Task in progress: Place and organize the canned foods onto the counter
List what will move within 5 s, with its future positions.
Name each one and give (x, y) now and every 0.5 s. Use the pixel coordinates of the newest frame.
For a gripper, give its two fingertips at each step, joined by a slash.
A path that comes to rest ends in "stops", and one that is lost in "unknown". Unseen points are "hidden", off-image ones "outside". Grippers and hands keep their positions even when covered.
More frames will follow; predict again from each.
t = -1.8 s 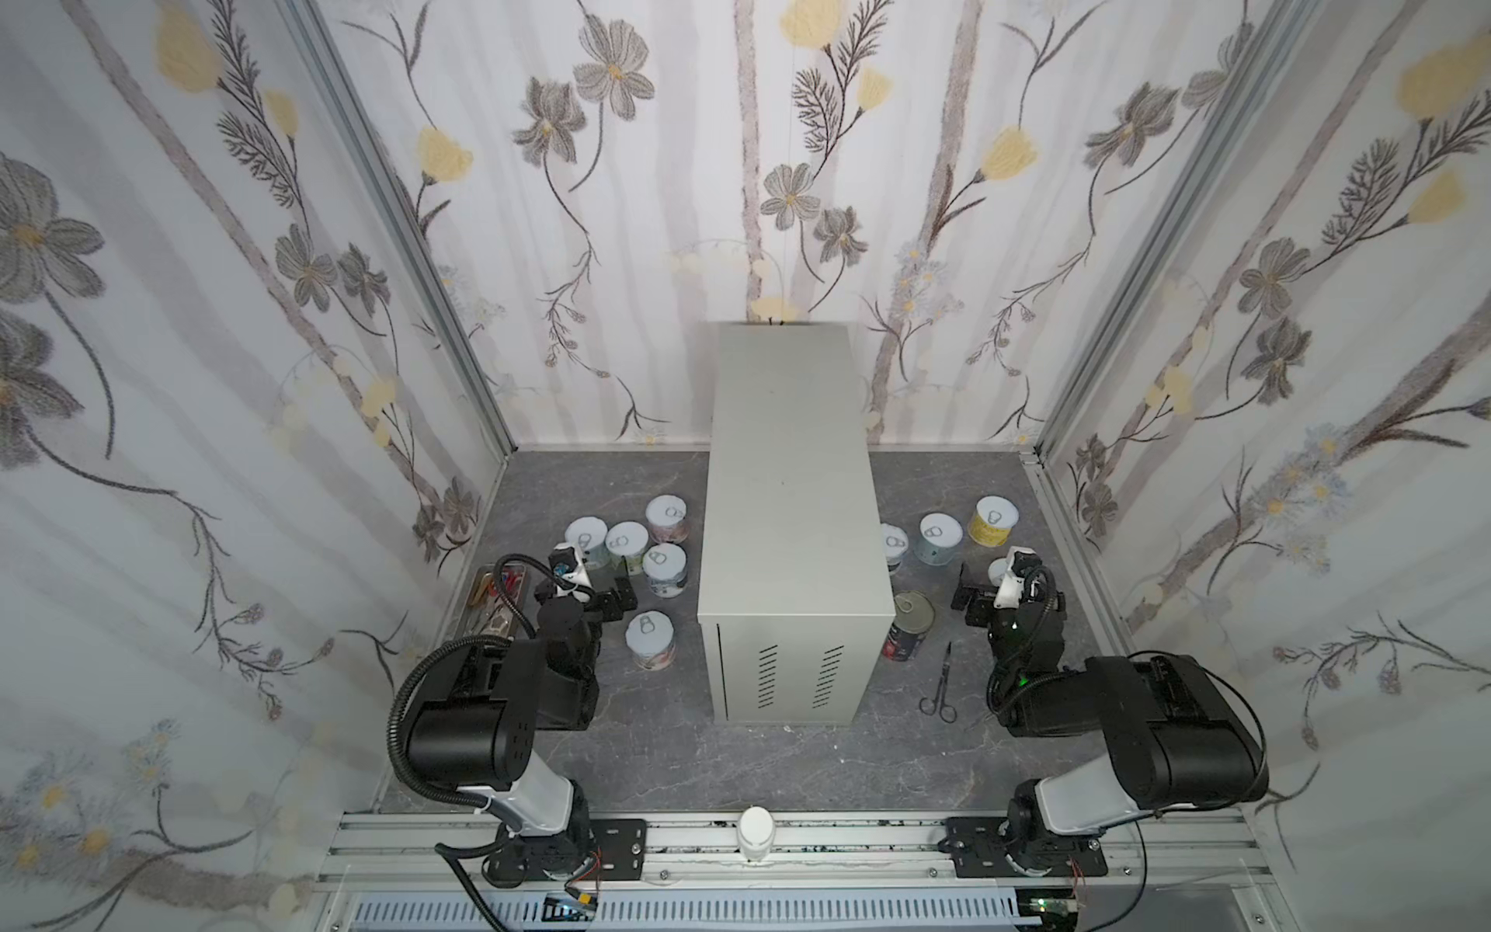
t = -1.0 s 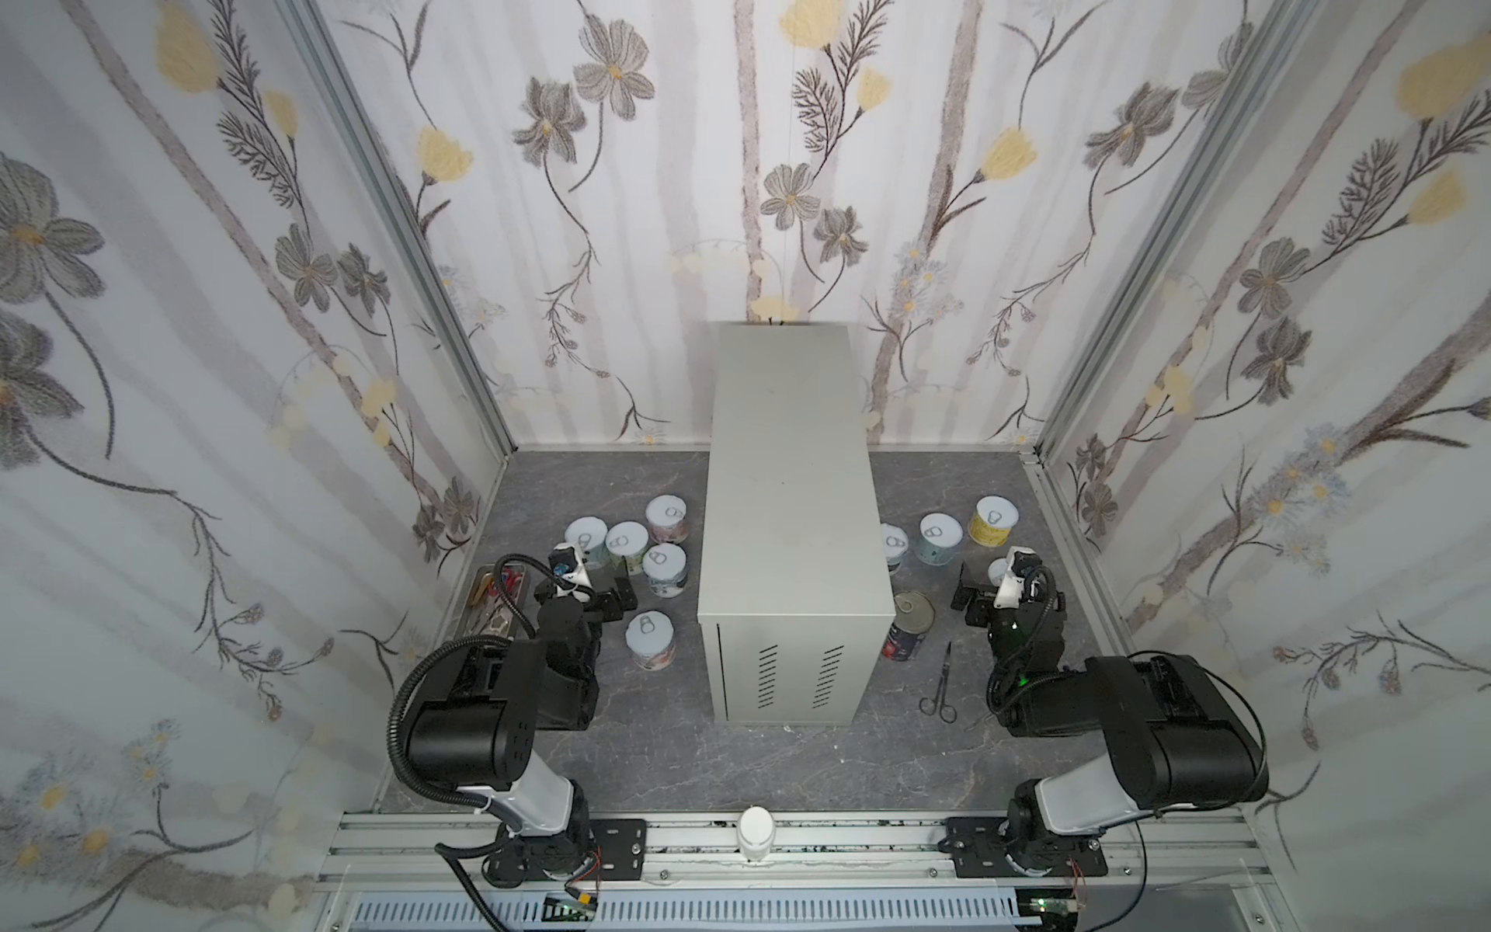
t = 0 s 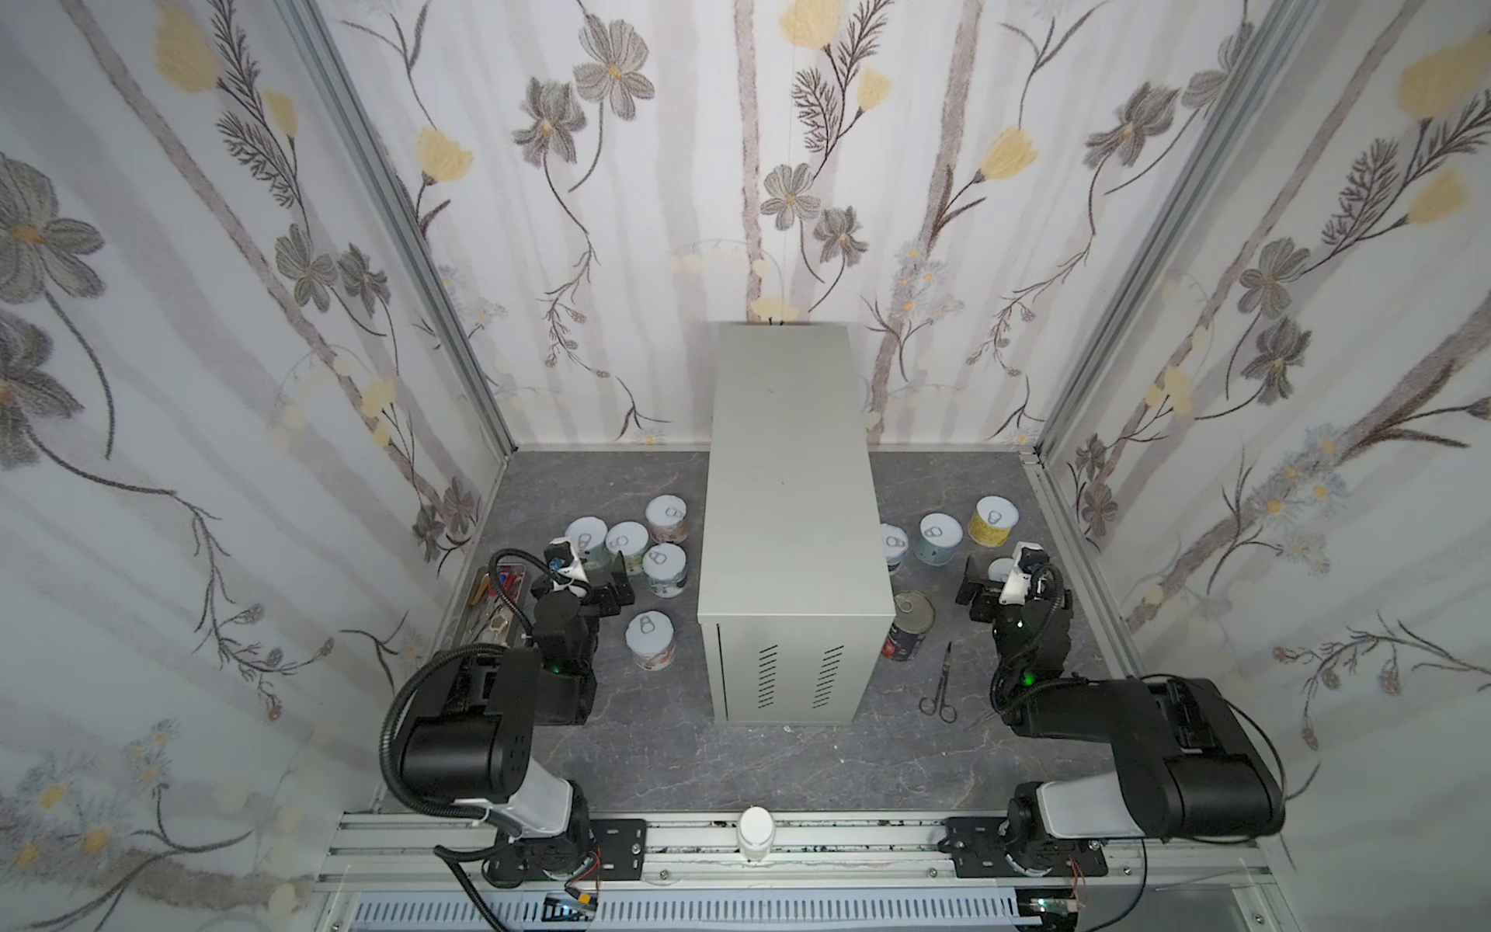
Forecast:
dark blue tomato can: (906, 624) (906, 624) (906, 624) (906, 624) (906, 624) (906, 624) (906, 624) (906, 624) (906, 624) (909, 612) (935, 545)
robot's left gripper: (558, 564)/(615, 555) (509, 422)/(585, 404) (542, 455)/(616, 451) (548, 462)/(621, 460) (548, 465)/(621, 463) (549, 470)/(622, 470) (548, 470)/(621, 470) (556, 465)/(628, 467) stops
robot's right gripper: (968, 559)/(1028, 567) (971, 482)/(1020, 497) (881, 584)/(933, 594) (878, 626)/(933, 634) (882, 622)/(932, 631) (885, 625)/(936, 632) (883, 625)/(936, 629) (875, 632)/(923, 631) (874, 629)/(915, 628) (880, 620)/(913, 618) (906, 551)/(945, 551)

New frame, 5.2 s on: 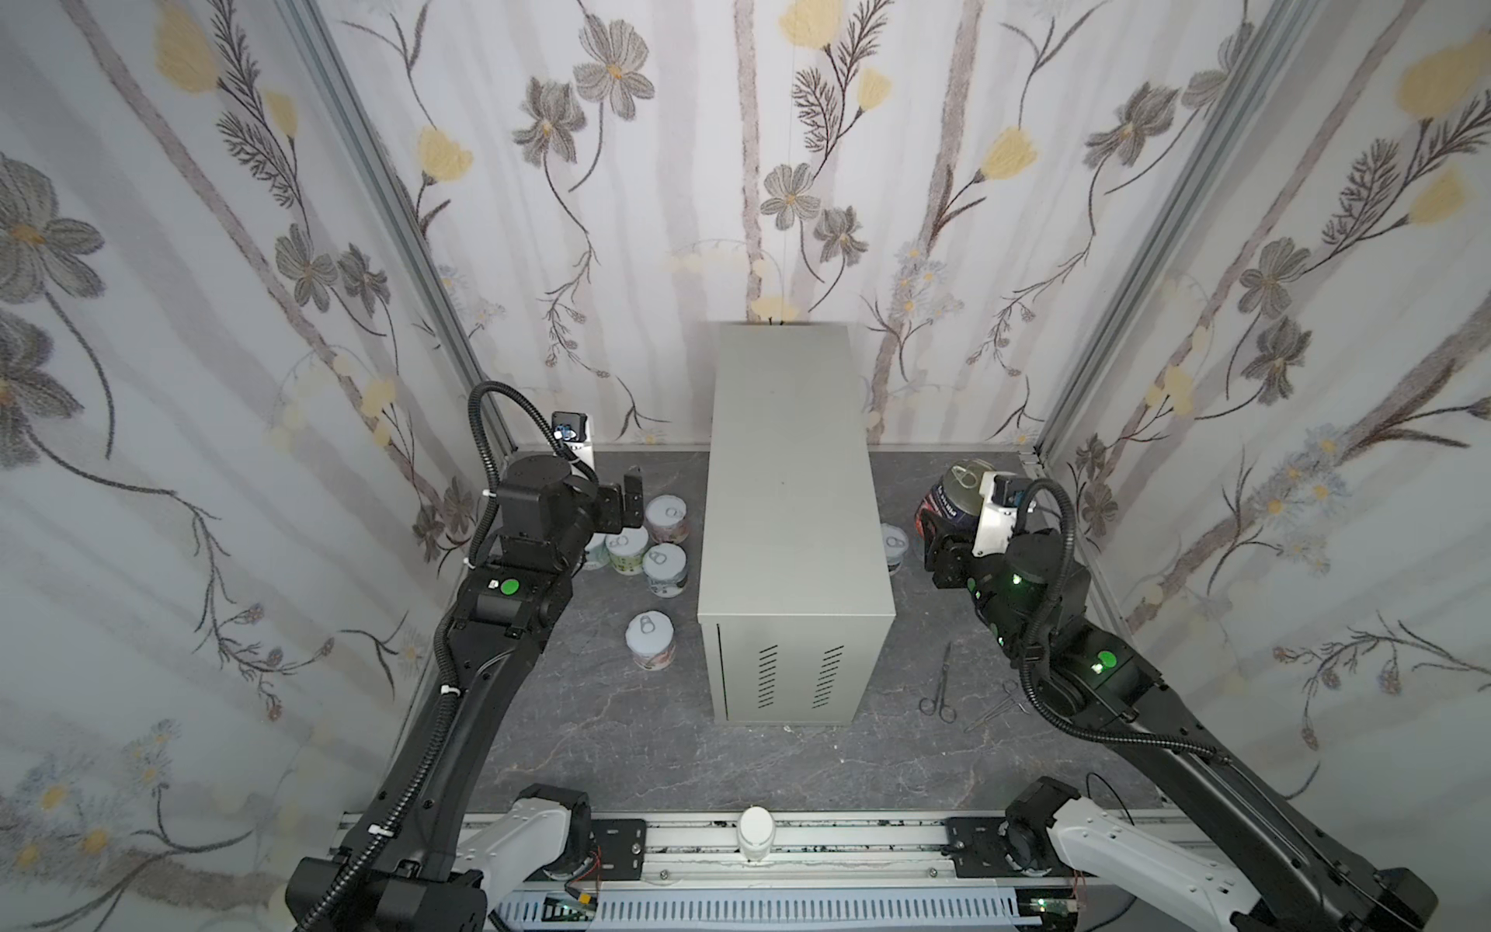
dark blue tomato can: (951, 506) (911, 439) (811, 417) (771, 402) (773, 377) (801, 349) (837, 331) (829, 329) stops
robot's left gripper: (564, 465)/(637, 471) (570, 465)/(643, 474) (618, 468)/(687, 498) (665, 480)/(725, 526) (662, 484)/(723, 529) (661, 491)/(721, 533) (659, 485)/(720, 527) (658, 477)/(721, 517) (656, 478)/(718, 519) stops
robot's right gripper: (926, 514)/(970, 514) (885, 452)/(932, 444) (778, 438)/(820, 421) (750, 432)/(789, 416) (756, 394)/(792, 382) (792, 359)/(828, 351) (824, 339)/(860, 333) (812, 341)/(847, 333) (804, 343)/(844, 334) (803, 333)/(846, 323) (804, 328)/(842, 320)

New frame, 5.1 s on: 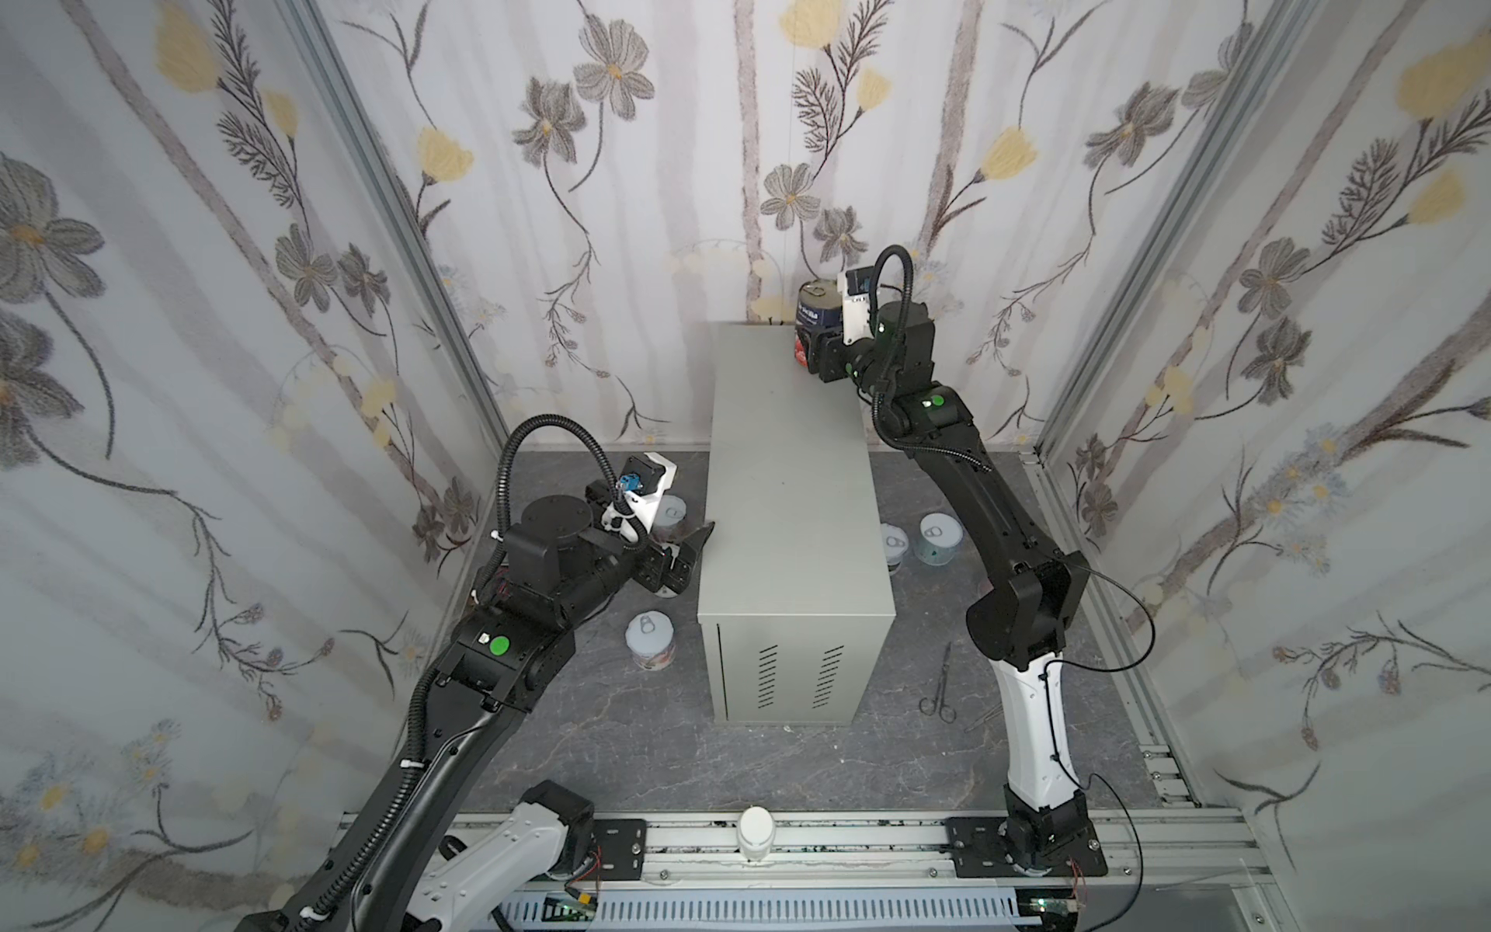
small pink-labelled can: (650, 638) (650, 638) (650, 638) (650, 638) (650, 638) (650, 638) (650, 638) (646, 621) (624, 536) (645, 492) (712, 487)
robot's left gripper: (649, 485)/(712, 527) (593, 493)/(669, 519) (587, 587)/(656, 588) (609, 628)/(664, 611) (621, 659)/(674, 637) (627, 645)/(668, 629) (630, 648)/(672, 635) (621, 642)/(663, 631) (603, 534)/(654, 524) (614, 487)/(672, 484) (688, 470)/(745, 479)
robot's right gripper: (804, 327)/(843, 319) (790, 331)/(846, 317) (817, 364)/(877, 348) (852, 408)/(914, 397) (854, 428)/(914, 420) (854, 441)/(913, 432) (857, 451)/(916, 439) (867, 460)/(928, 449) (870, 451)/(930, 430) (839, 468)/(894, 434) (831, 498)/(884, 453)

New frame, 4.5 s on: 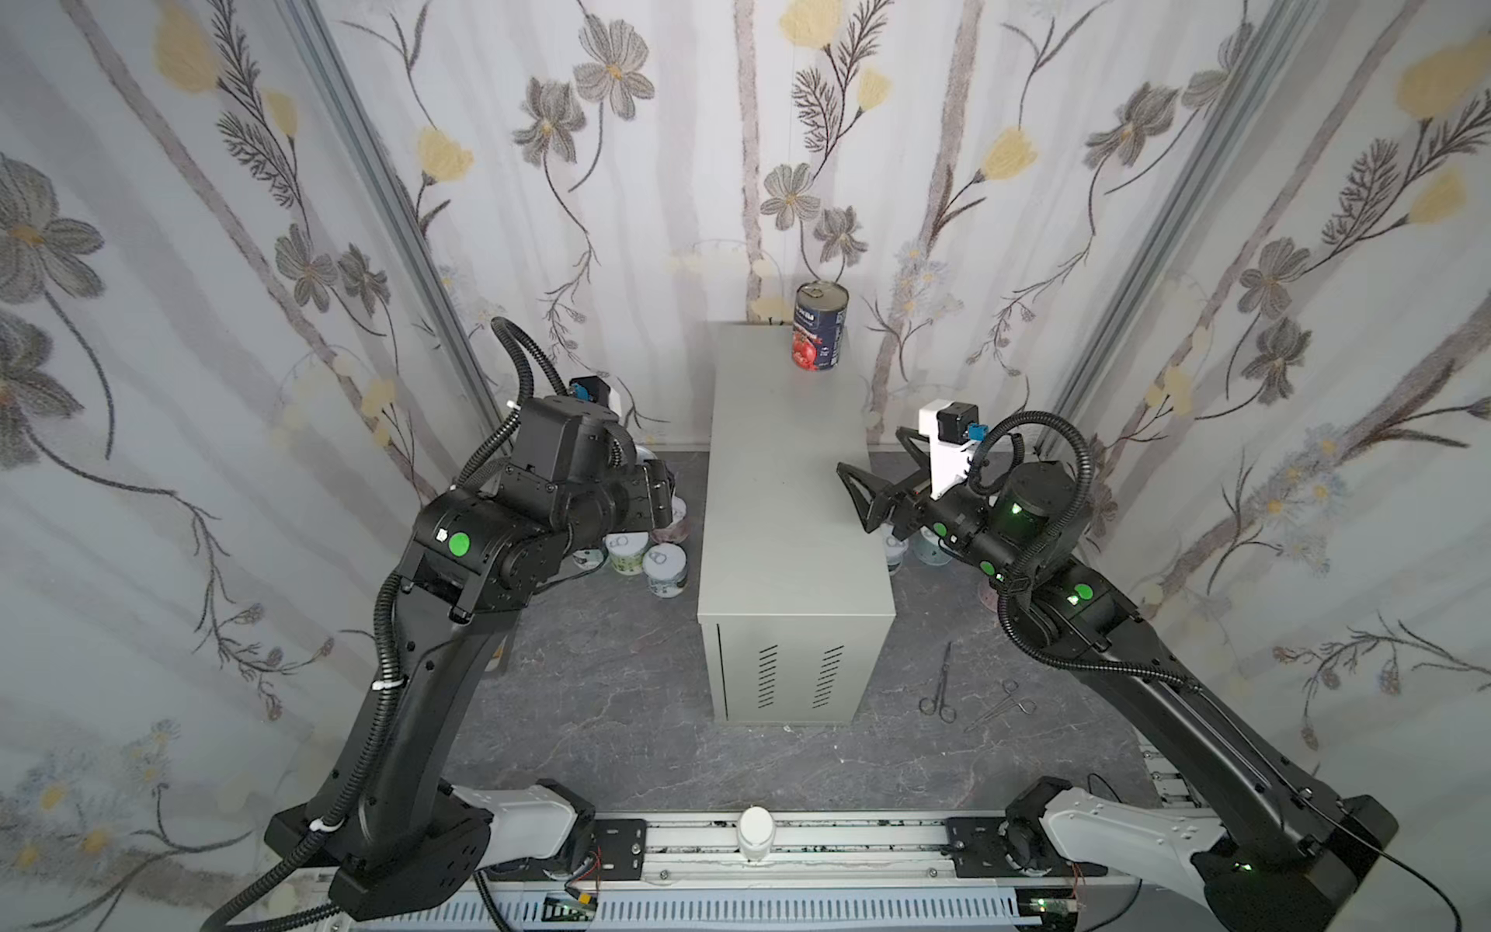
small pink-labelled can: (645, 492) (712, 487) (759, 485) (771, 483) (776, 482) (776, 478) (774, 443) (758, 398) (748, 382) stops
robot's left gripper: (614, 487)/(672, 484) (688, 470)/(745, 479) (744, 480)/(799, 493) (749, 472)/(812, 487) (720, 434)/(800, 449) (553, 430)/(647, 426) (541, 432)/(633, 424) (544, 439)/(624, 429) (592, 431)/(660, 428) (653, 421)/(705, 429) (694, 412)/(742, 427)
robot's right gripper: (839, 468)/(894, 434) (831, 498)/(884, 453) (810, 557)/(859, 498) (801, 557)/(851, 500) (792, 549)/(844, 496) (757, 523)/(813, 485) (751, 458)/(796, 437) (737, 409)/(780, 392) (727, 396)/(781, 374) (781, 426)/(843, 398) (886, 429)/(954, 417)

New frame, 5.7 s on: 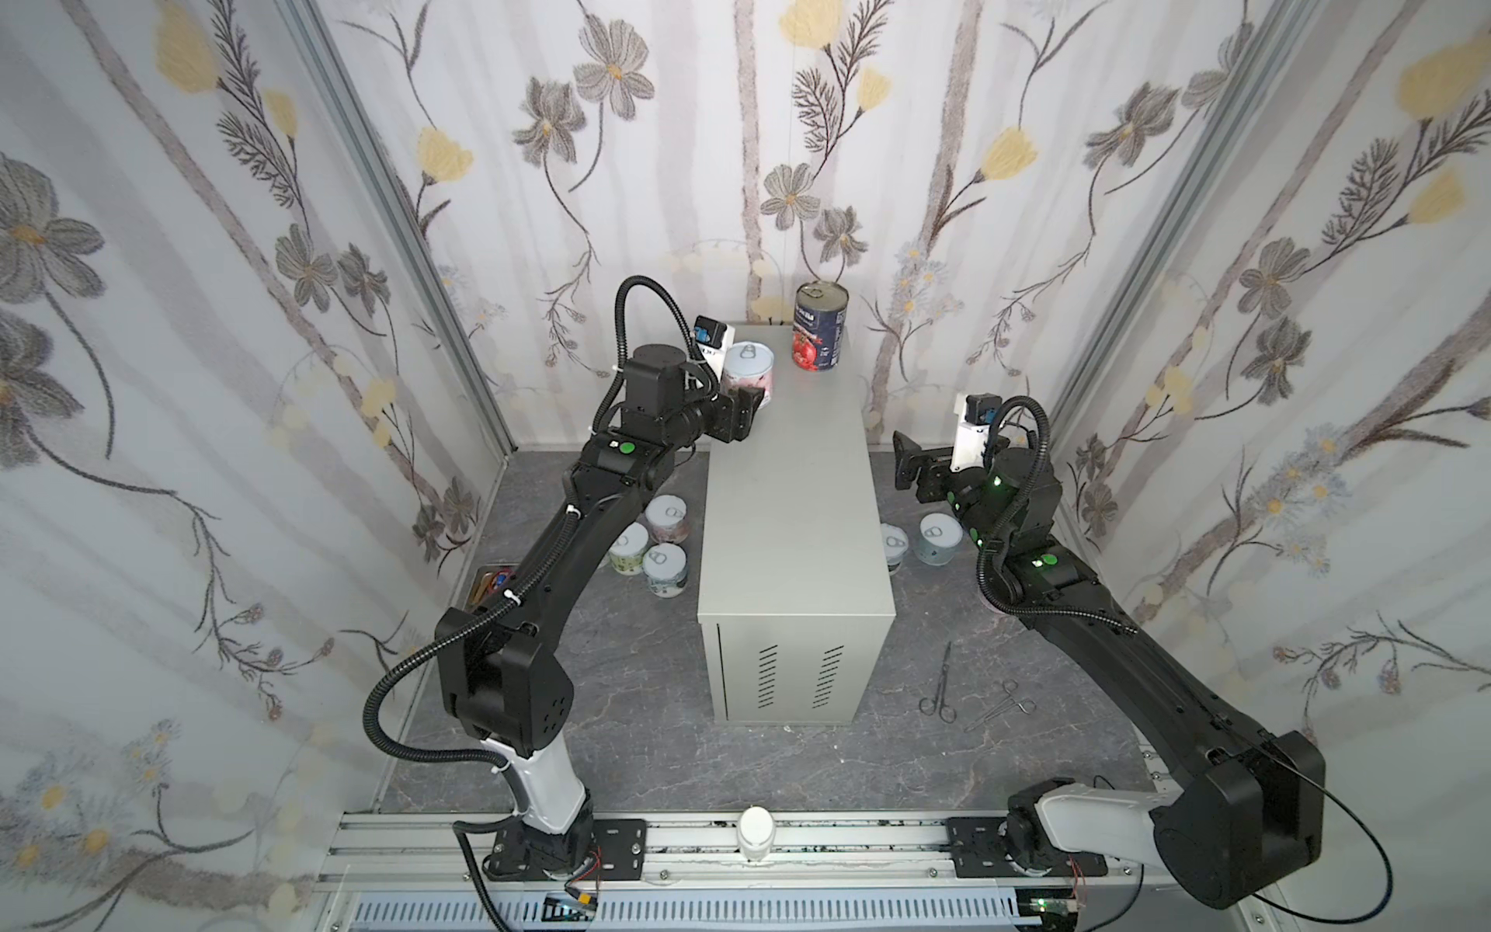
small pink-labelled can: (748, 375) (752, 361) (757, 347) stops
robot's left gripper: (718, 376)/(761, 392) (730, 359)/(769, 376) (734, 345)/(772, 361) (736, 339)/(774, 355) (737, 339)/(774, 355) (743, 340)/(780, 357) (747, 343)/(784, 360) (748, 343)/(788, 360) (733, 341)/(785, 363) (690, 348)/(751, 370) (655, 354)/(722, 375)
robot's right gripper: (895, 435)/(959, 427) (895, 437)/(957, 431) (892, 439)/(952, 431) (890, 434)/(950, 427) (889, 430)/(949, 424) (889, 432)/(949, 426) (892, 432)/(952, 426) (892, 431)/(952, 425) (892, 439)/(952, 433) (905, 495)/(962, 499) (892, 545)/(942, 558)

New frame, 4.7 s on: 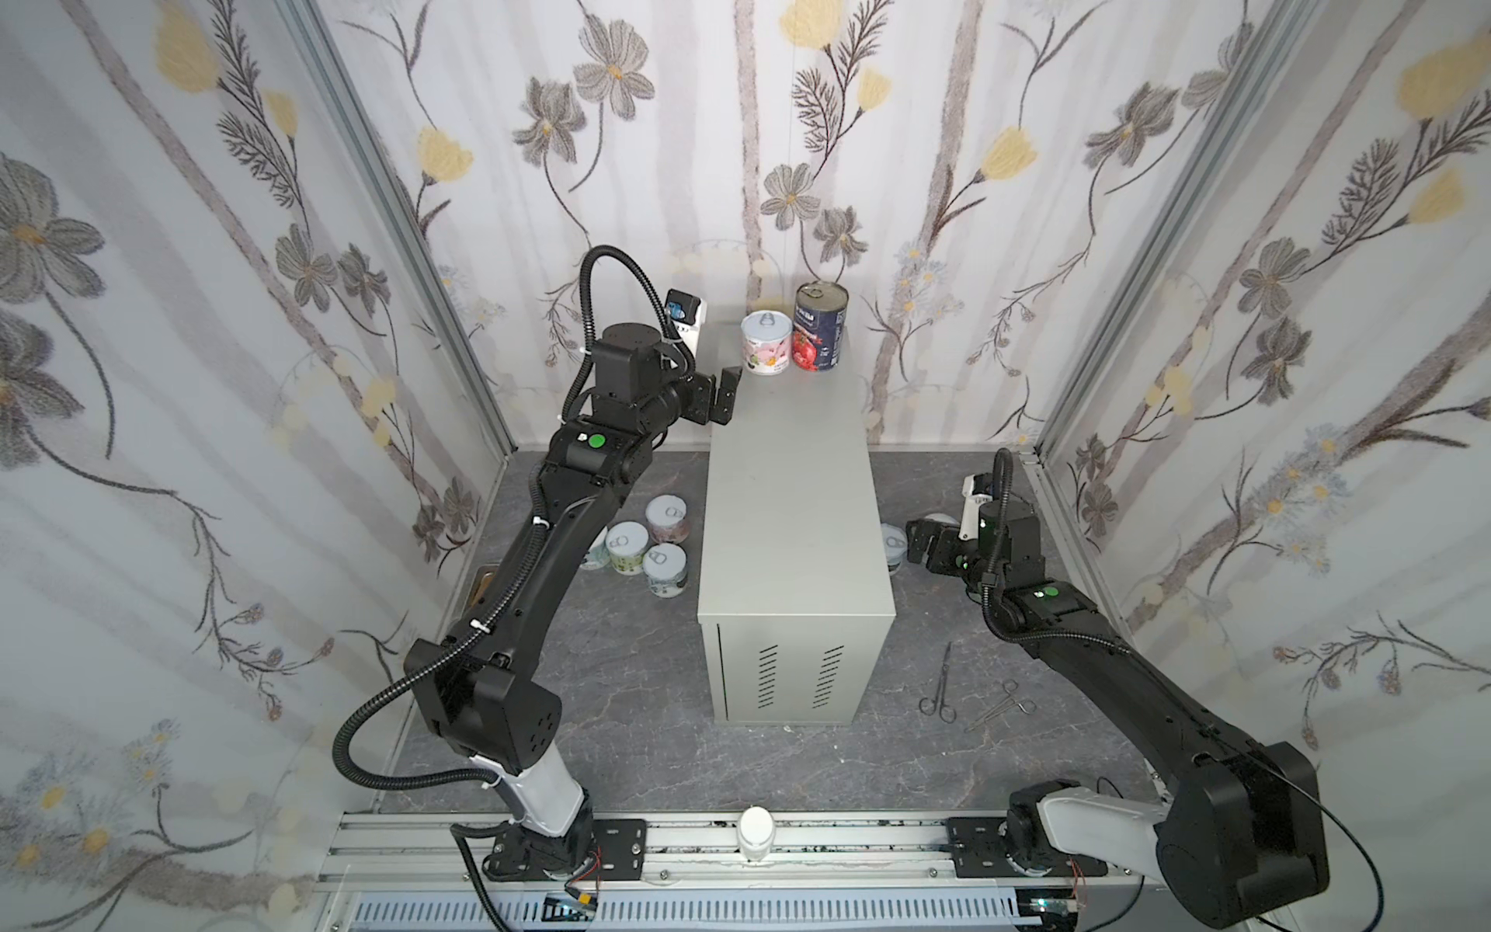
small pale teal can: (890, 550) (890, 550) (890, 550) (890, 550) (890, 550) (892, 545) (907, 509) (930, 443) (897, 412) (855, 417) (840, 399)
robot's left gripper: (673, 348)/(737, 370) (643, 364)/(710, 383) (627, 393)/(694, 408) (619, 400)/(685, 414) (619, 402)/(685, 415) (618, 410)/(684, 422) (606, 414)/(675, 427) (592, 425)/(662, 438) (584, 450)/(655, 464) stops
robot's right gripper: (908, 524)/(963, 534) (881, 546)/(930, 559) (864, 539)/(913, 547) (854, 536)/(904, 539) (860, 541)/(899, 543) (869, 538)/(904, 540) (882, 501)/(920, 504) (915, 422)/(961, 425) (874, 393)/(925, 388) (826, 412)/(874, 403) (814, 390)/(861, 381)

